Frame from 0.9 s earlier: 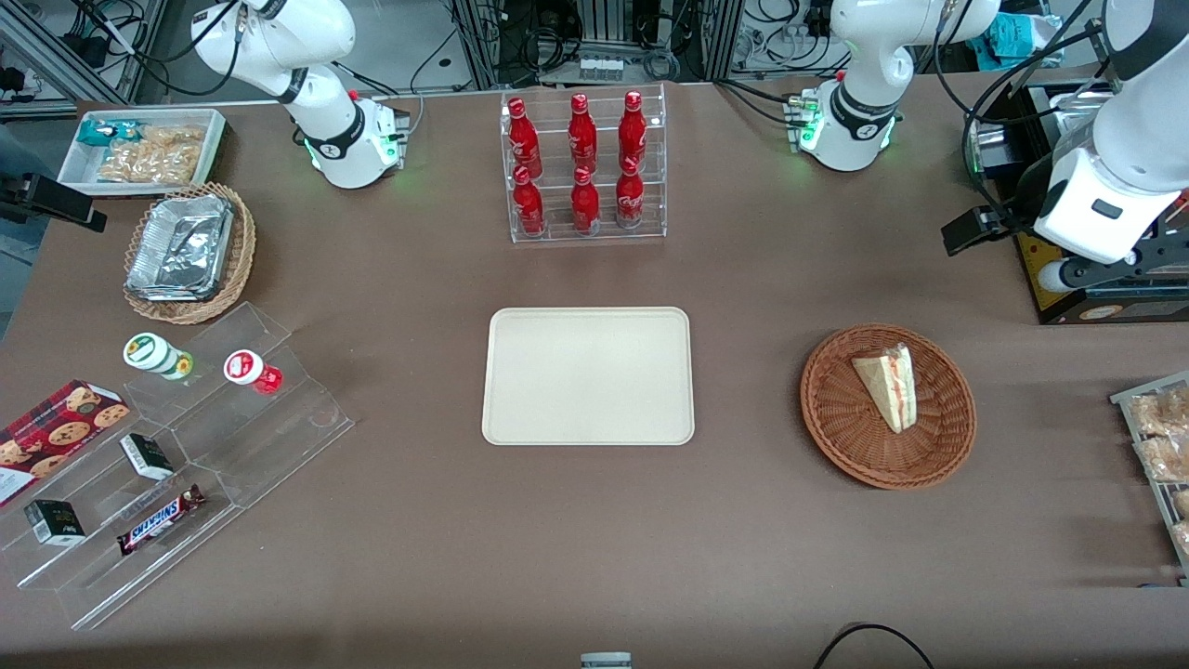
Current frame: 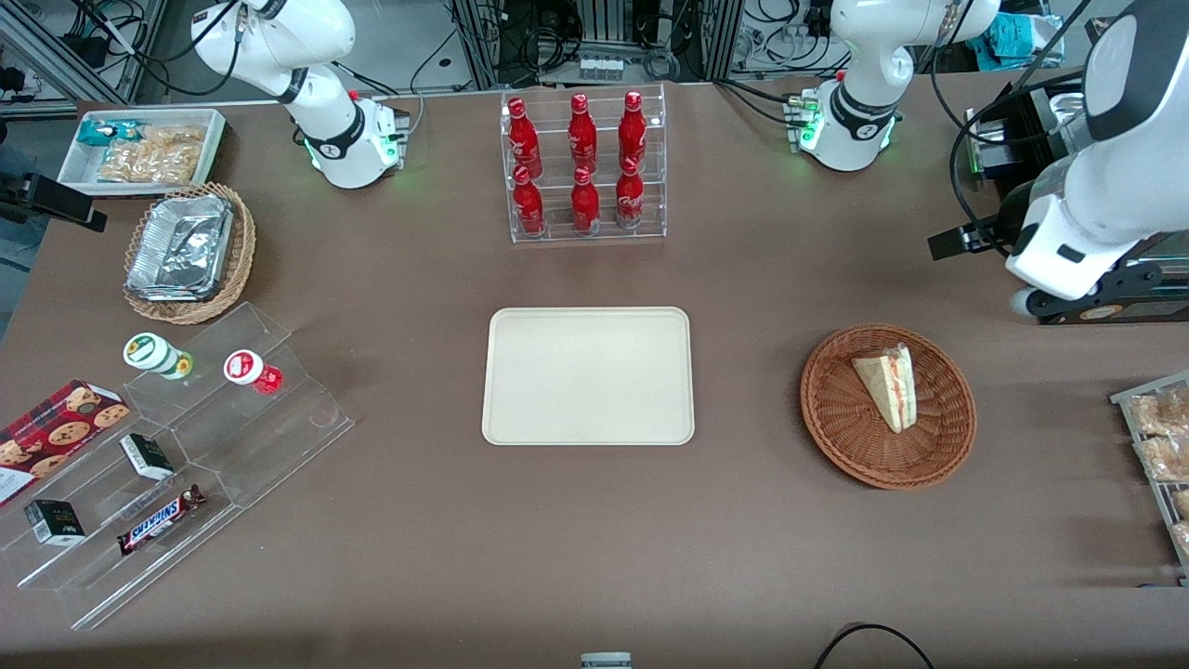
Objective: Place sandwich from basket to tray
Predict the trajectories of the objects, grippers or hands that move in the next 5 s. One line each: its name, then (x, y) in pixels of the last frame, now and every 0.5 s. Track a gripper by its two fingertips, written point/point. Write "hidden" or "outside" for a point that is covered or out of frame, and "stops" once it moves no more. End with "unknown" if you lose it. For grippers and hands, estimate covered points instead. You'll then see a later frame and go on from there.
triangular sandwich: (888, 385) (888, 385) (888, 385) (888, 385) (888, 385) (888, 387) (888, 391) (827, 383) (691, 364) (607, 364) (596, 374)
gripper: (939, 250)/(1009, 231) (928, 297)/(993, 278) (914, 339)/(967, 320) (912, 355)/(962, 334) (895, 378)/(942, 357) (868, 380)/(913, 361) (867, 377)/(899, 363) (846, 356)/(859, 353) (670, 315)/(680, 314) (594, 339)/(605, 339) (585, 358)/(608, 355)

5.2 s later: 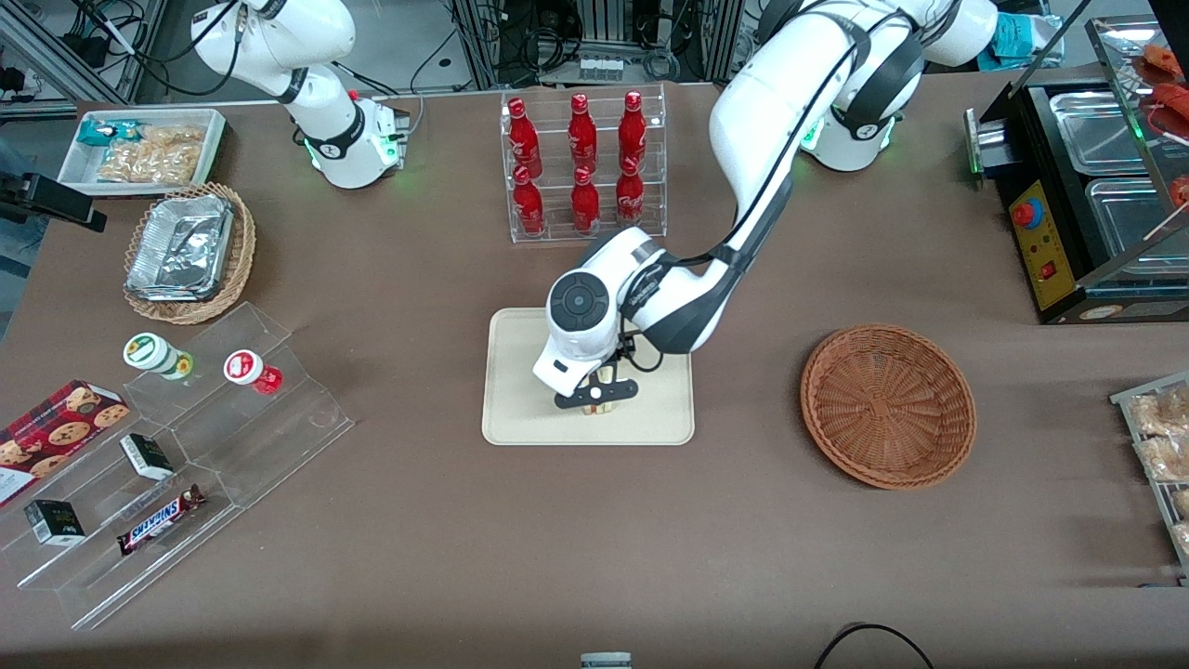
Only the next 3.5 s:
gripper: (575, 367)/(613, 360) (650, 367)/(706, 345) (855, 328)/(923, 304) (1000, 271)/(1074, 254) (991, 253)/(1066, 238) (991, 245)/(1067, 230) (1002, 215)/(1078, 199) (997, 214)/(1074, 198)

